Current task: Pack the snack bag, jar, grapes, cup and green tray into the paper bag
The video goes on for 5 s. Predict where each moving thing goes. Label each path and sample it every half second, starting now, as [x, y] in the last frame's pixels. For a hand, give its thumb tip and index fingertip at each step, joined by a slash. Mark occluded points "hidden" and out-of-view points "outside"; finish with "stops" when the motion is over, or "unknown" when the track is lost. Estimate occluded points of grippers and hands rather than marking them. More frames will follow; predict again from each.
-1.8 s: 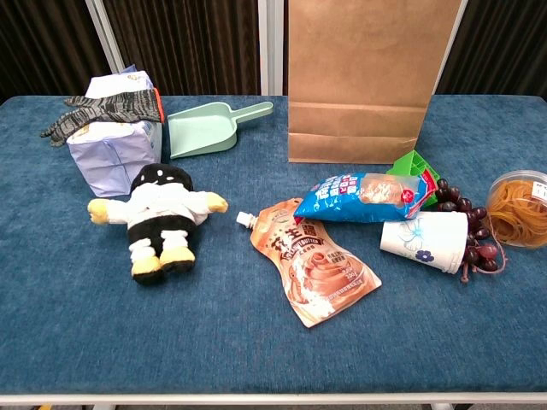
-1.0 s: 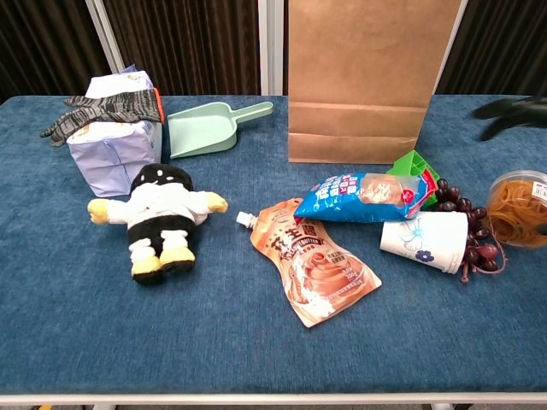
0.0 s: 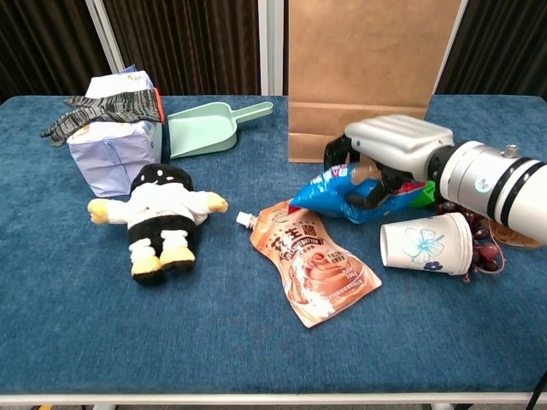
blue snack bag: [359, 191] [397, 41] hidden hidden hidden hidden hidden hidden hidden hidden hidden
green plastic tray block: [412, 179] [412, 179] [412, 179] [412, 179] [412, 179] [412, 179] [412, 179] [421, 183] stops
brown paper bag: [364, 75] [364, 75] [364, 75] [364, 75] [368, 76] [369, 84] [375, 87] [376, 105] [377, 109] stops
five-fingered robot hand: [348, 198]/[328, 172] [385, 50]/[363, 10] outside outside outside outside [497, 62]/[477, 37] outside outside outside outside

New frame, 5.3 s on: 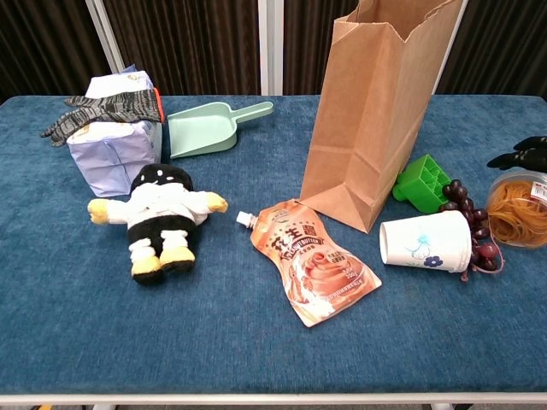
clear jar of rubber bands: [521, 209] [514, 182] [527, 79] hidden hidden [421, 3] [421, 5] hidden hidden hidden hidden
five-fingered robot hand: [545, 237]/[489, 165] [538, 214]/[480, 162] [545, 108]/[502, 60] outside outside [439, 19]/[402, 0] [437, 24]/[398, 1] outside outside outside [539, 211]/[498, 162]

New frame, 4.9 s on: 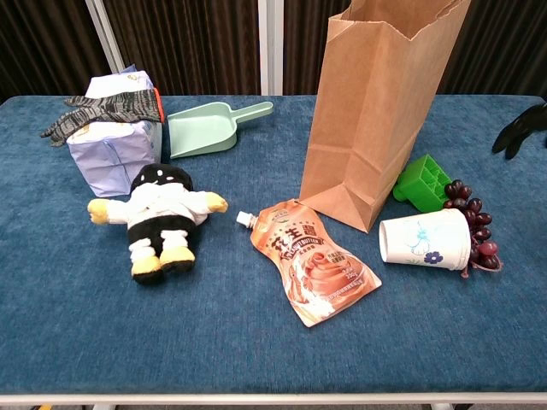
bunch of dark grapes: [473, 227] [472, 228] [473, 231] [476, 231] [487, 197] [509, 108] hidden hidden [427, 3] hidden hidden
white floral paper cup: [427, 240] [427, 240] [427, 241] [425, 233] [420, 221] [431, 239] stops
five-fingered robot hand: [545, 205]/[508, 157] [511, 234]/[461, 183] [499, 260]/[450, 203] [495, 249]/[453, 201] [501, 209]/[479, 178] [538, 114]/[509, 73] outside outside outside outside outside

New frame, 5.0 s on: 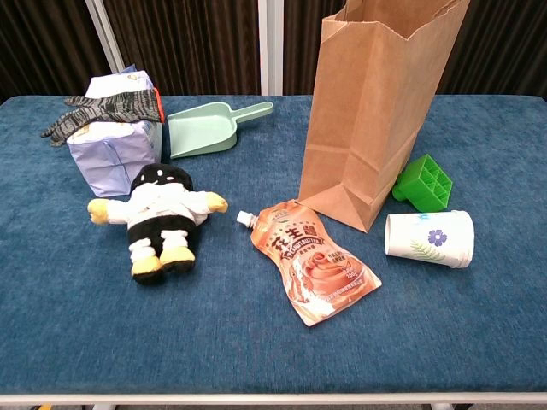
white floral paper cup: [431, 238] [431, 238] [431, 238] [430, 235] [424, 210] hidden hidden hidden hidden [428, 4] [447, 9]
five-fingered robot hand: outside [521, 211]/[489, 175] [470, 238]/[439, 201] [470, 226]/[439, 204] [473, 199]/[445, 179] outside outside outside outside outside outside

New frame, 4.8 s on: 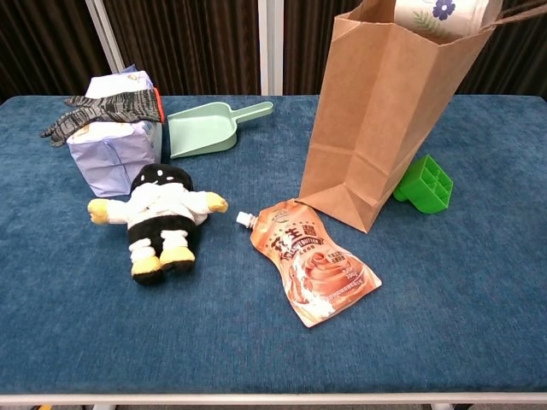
green plastic tray block: [425, 184] [425, 184] [425, 184] [425, 184] [425, 184] [421, 180] [423, 148] hidden hidden hidden hidden
brown paper bag: [384, 108] [373, 106] [373, 106] [373, 106] [373, 106] [370, 105] stops
five-fingered robot hand: outside outside outside [509, 193]/[485, 138] [454, 208]/[444, 151] [419, 206]/[410, 158] [425, 181]/[392, 132] outside outside outside outside

